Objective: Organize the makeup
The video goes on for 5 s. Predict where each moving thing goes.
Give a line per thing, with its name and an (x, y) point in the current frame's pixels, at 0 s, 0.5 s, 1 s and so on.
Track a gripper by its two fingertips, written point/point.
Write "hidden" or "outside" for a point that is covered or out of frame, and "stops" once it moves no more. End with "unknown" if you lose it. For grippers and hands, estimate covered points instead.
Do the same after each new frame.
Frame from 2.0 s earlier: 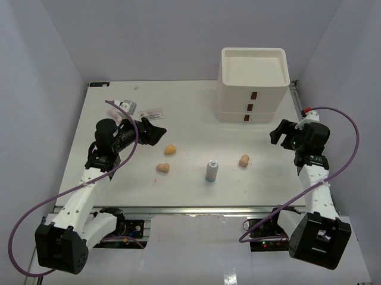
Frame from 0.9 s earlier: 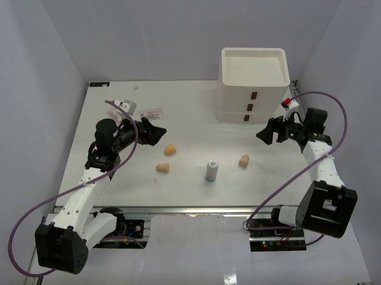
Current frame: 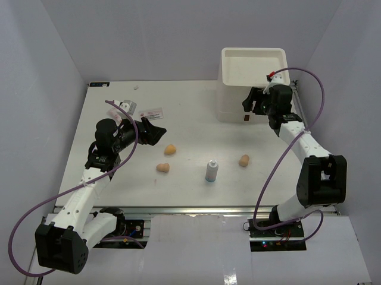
white top drawer with brown handle: (254, 88) (254, 88) (254, 90) (256, 101) (256, 106) stops
robot's left gripper: (151, 125)/(165, 129) (151, 125)/(165, 129) (151, 125)/(165, 129) (152, 125)/(166, 129) (155, 126)/(168, 132) (166, 132)/(176, 139) (186, 149)/(194, 161) (196, 169)/(205, 181) (202, 163)/(213, 178) (211, 161)/(219, 173) (214, 164)/(219, 174)
robot's right gripper: (243, 103)/(257, 104) (250, 94)/(261, 95) (254, 95)/(254, 95) (255, 108)/(255, 108) (256, 119)/(256, 119) (247, 125)/(264, 122) (240, 140)/(253, 129) (235, 159)/(241, 141) stops

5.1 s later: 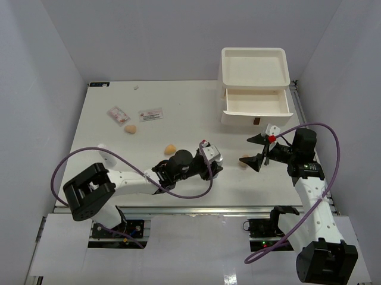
white bottle with pink and teal label: (216, 166) hidden (254, 112) hidden hidden hidden hidden (240, 102) (240, 102) (240, 102) hidden
robot's left gripper: (217, 158)/(223, 167) (235, 114)/(241, 127) (250, 98)/(253, 110) (250, 96)/(252, 108) (251, 91)/(255, 111) (253, 87)/(259, 109) (252, 78)/(264, 99) (206, 63)/(224, 74) (155, 111)/(172, 117) (152, 131)/(169, 136) (151, 131)/(168, 136)
robot's right gripper: (239, 158)/(247, 140) (244, 153)/(254, 137) (245, 153)/(256, 137) (245, 153)/(256, 137) (246, 153)/(256, 137) (246, 153)/(256, 137) (246, 153)/(257, 137) (244, 156)/(253, 138) (226, 128)/(229, 121) (217, 101)/(223, 98) (233, 101)/(255, 99)

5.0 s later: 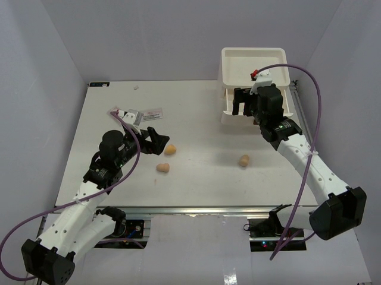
white bottle with blue lettering: hidden hidden hidden hidden hidden hidden hidden hidden (163, 133) (180, 138) (184, 141)
robot's left gripper: (151, 131)/(168, 136) (148, 133)/(165, 135) (127, 157)/(140, 144) (110, 159)/(126, 146) (104, 158)/(120, 147) (97, 155)/(112, 144) (101, 150)/(110, 144) (121, 133)/(129, 127) (158, 128)/(164, 123) (174, 132)/(180, 129) (177, 134)/(182, 130)
robot's right gripper: (234, 101)/(255, 99) (219, 135)/(226, 117) (227, 160)/(229, 141) (230, 159)/(233, 140) (230, 159)/(233, 139) (231, 159)/(233, 139) (231, 159)/(234, 139) (233, 157)/(236, 138) (227, 157)/(230, 136) (187, 147)/(195, 130) (180, 147)/(189, 132)

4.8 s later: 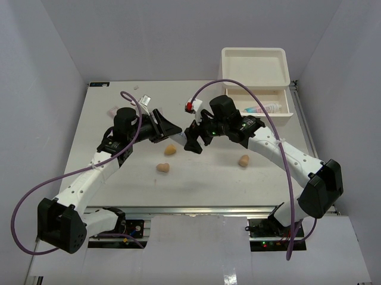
white bottle with blue lettering: (184, 140) (185, 141) (186, 142) (201, 133) (237, 106) (247, 101) (248, 104) stops
robot's left gripper: (176, 132)/(181, 129) (177, 133)/(183, 130) (176, 135)/(186, 129) (163, 120)/(174, 114) (152, 129)/(165, 126) (149, 136)/(164, 134) stops
robot's right gripper: (184, 148)/(192, 134) (180, 148)/(186, 137) (184, 150)/(187, 142) (199, 147)/(200, 137) (242, 116)/(247, 106) (252, 107)/(256, 97) (252, 108)/(259, 89) (244, 109)/(252, 90) (242, 137)/(242, 135) (254, 141)/(254, 138) (254, 130)/(255, 127)

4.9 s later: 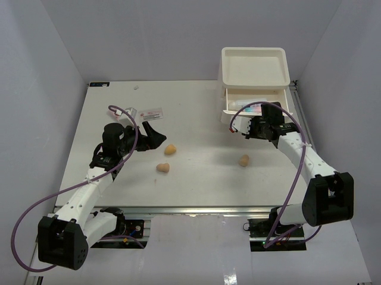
white drawer organizer: (252, 85) (252, 82) (252, 80) (252, 78) (253, 76) (253, 73) stops
white top drawer with brown handle: (257, 107) (256, 103) (256, 100) (256, 97) (258, 93) (259, 90) (260, 89) (256, 83) (254, 80) stops
white bottle with pink and teal label: (262, 109) (262, 105) (261, 102) (262, 99) (263, 94) (264, 90) (264, 88) hidden hidden hidden hidden
white bottle with blue lettering: (248, 105) (248, 101) (248, 98) (249, 95) (251, 91) (253, 86) (253, 84) (249, 80) hidden hidden hidden
robot's right gripper: (254, 130)/(255, 127) (253, 125)/(253, 122) (254, 121)/(255, 118) (255, 115)/(256, 111) (258, 113)/(260, 108) (259, 102)/(262, 96) (259, 98)/(264, 90) (254, 91)/(259, 85) (256, 83)/(263, 78) (256, 85)/(265, 78) (258, 98)/(258, 98)

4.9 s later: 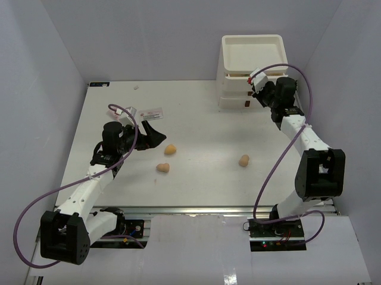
white middle drawer with brown handle: (250, 87) (250, 87) (250, 87) (250, 87) (250, 87) (250, 87) (250, 87) (250, 88) (251, 92) (252, 96) (252, 98)
robot's right gripper: (258, 91)/(258, 91) (258, 93)/(258, 93) (256, 87)/(256, 87) (255, 82)/(256, 82) (254, 88)/(256, 87) (245, 98)/(257, 95) (245, 93)/(255, 93) (251, 93)/(252, 93) (254, 103)/(254, 103) (252, 112)/(254, 111) (247, 119)/(257, 115)

